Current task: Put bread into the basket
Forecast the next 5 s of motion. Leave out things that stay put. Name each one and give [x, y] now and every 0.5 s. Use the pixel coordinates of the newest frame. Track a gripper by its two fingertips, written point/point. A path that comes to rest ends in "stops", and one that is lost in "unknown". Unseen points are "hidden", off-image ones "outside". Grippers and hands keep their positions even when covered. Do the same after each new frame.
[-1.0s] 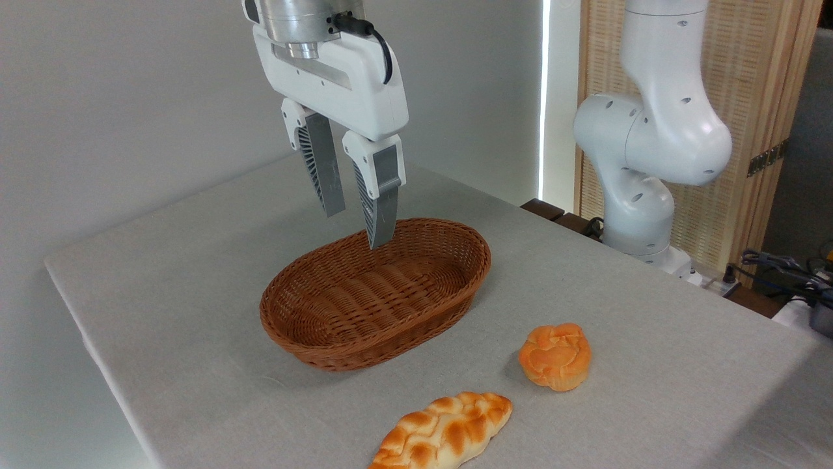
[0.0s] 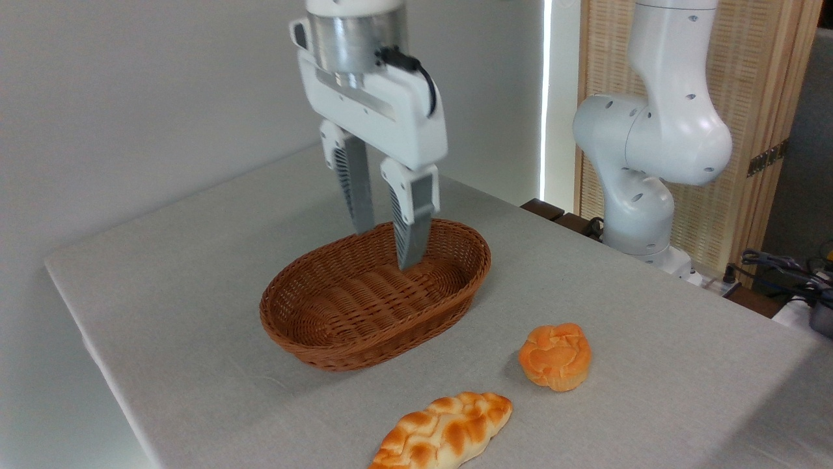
long braided bread loaf: [441, 434] [441, 434] [441, 434] [443, 435] [439, 432] [413, 412] [366, 287] [338, 288] [340, 310] [344, 317] [344, 317]
robot gripper: [364, 231]/[409, 266] [396, 317]/[439, 356] [428, 403]/[469, 446] [433, 411]/[469, 450] [434, 414]/[464, 446] [415, 390]/[440, 412] [369, 271]/[386, 285] [340, 276]/[357, 290] [331, 279]/[357, 302] [322, 248]/[352, 279] [337, 238]/[376, 273]

